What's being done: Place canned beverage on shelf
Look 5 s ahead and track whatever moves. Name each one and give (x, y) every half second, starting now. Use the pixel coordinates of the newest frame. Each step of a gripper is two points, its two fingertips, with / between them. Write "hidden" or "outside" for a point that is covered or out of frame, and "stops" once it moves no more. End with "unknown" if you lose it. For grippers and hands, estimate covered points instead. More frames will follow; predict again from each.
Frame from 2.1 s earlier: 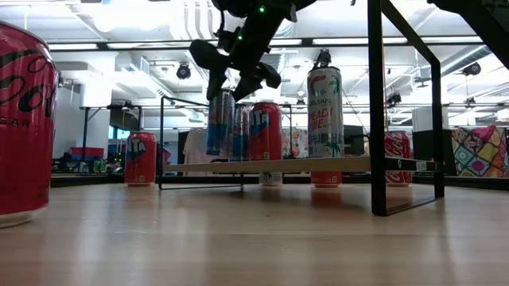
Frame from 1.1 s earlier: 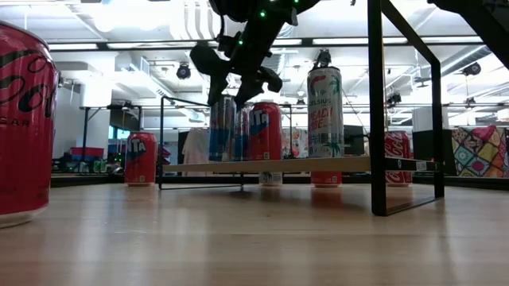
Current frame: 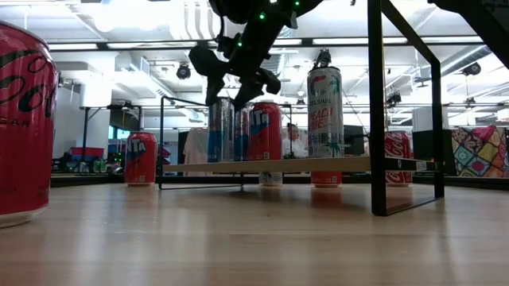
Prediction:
robot's right gripper: (209, 105)/(231, 109) (209, 103)/(230, 107) (208, 98)/(229, 103) (209, 81)/(230, 87) (219, 63)/(232, 68) (234, 81)/(234, 81) (232, 93)/(232, 93) (229, 94)/(229, 94) (228, 100)/(228, 100) (229, 100)/(229, 100) (229, 82)/(229, 82)

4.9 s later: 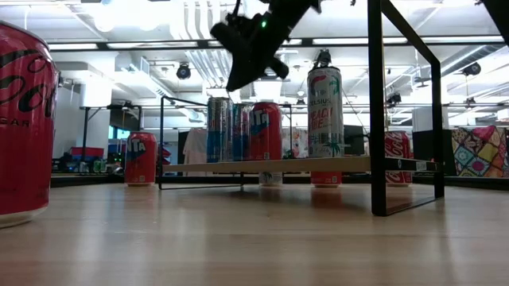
robot's left gripper: outside outside outside outside outside (217, 5)/(215, 6) (213, 4)/(211, 2) (213, 4)/(211, 1) outside outside outside
robot's right gripper: (229, 91)/(229, 91) (244, 40)/(244, 40) (296, 15)/(296, 15) (335, 21)/(335, 21) (347, 24)/(347, 24) (345, 41)/(345, 41) (355, 63)/(355, 63) (371, 80)/(371, 80) (380, 101)/(380, 101) (382, 120)/(382, 120) (380, 124)/(383, 124)

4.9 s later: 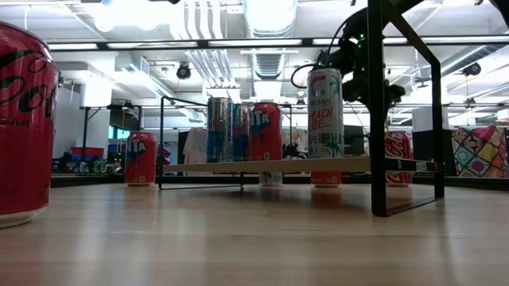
red Coca-Cola can: (395, 159) (395, 159) (395, 159) (395, 159) (396, 159) (396, 159) (392, 159) (389, 156) (387, 149) (385, 142) (366, 87)
robot's left gripper: outside outside outside (204, 1)/outside (203, 1)/outside outside outside (204, 2)/outside outside outside outside
robot's right gripper: (381, 124)/(382, 124) (374, 124)/(389, 123) (373, 123)/(391, 123) (373, 124)/(391, 124) (386, 133)/(404, 130) (392, 145)/(412, 141) (386, 150)/(406, 147) (373, 152)/(395, 150) (375, 153)/(393, 152) (374, 134)/(392, 133) (357, 77)/(375, 82)

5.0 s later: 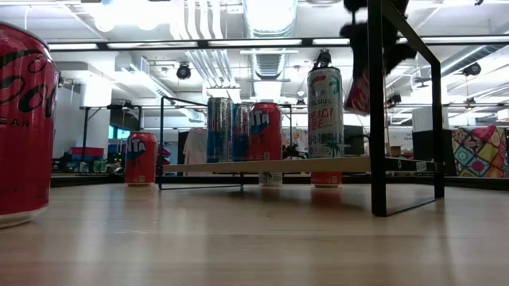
red Coca-Cola can: (366, 87) (379, 55) (387, 43) (381, 63) (373, 75) (366, 85) (360, 94) (357, 96) (347, 101) (345, 104) (345, 106)
robot's right gripper: (357, 77)/(375, 82) (364, 36)/(381, 50) (381, 25)/(399, 42) (370, 48)/(388, 60) (363, 65)/(381, 74) (348, 82)/(371, 89) (343, 86)/(370, 92) (345, 83)/(377, 89) (329, 87)/(366, 94) (328, 96)/(365, 102) (325, 96)/(365, 103)

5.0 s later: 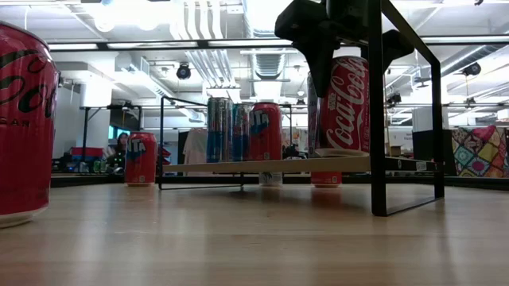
robot's right gripper: (325, 96)/(365, 103) (325, 96)/(364, 103) (326, 88)/(365, 97) (326, 80)/(365, 91) (328, 60)/(367, 75) (341, 48)/(375, 65) (360, 53)/(377, 67) (366, 55)/(371, 64) (363, 48)/(363, 48) (356, 53)/(356, 53) (355, 55)/(355, 55)

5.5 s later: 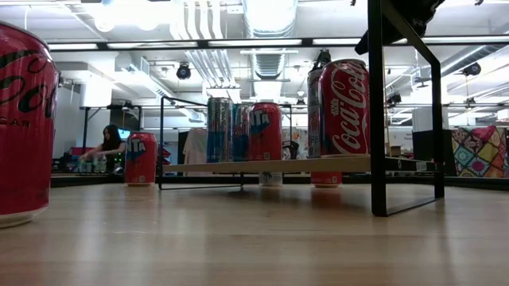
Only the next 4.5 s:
red Coca-Cola can: (347, 109) (347, 109) (347, 109) (347, 109) (347, 109) (347, 109) (345, 107) (342, 104) (340, 101) (340, 100)
robot's left gripper: outside outside outside outside outside outside outside outside outside (244, 1)/outside
robot's right gripper: (357, 52)/(357, 52) (358, 67)/(358, 67) (353, 65)/(353, 65) (354, 69)/(354, 69) (357, 75)/(357, 75) (354, 73)/(354, 73) (353, 88)/(353, 88) (345, 69)/(345, 69) (352, 68)/(352, 68) (356, 67)/(356, 67)

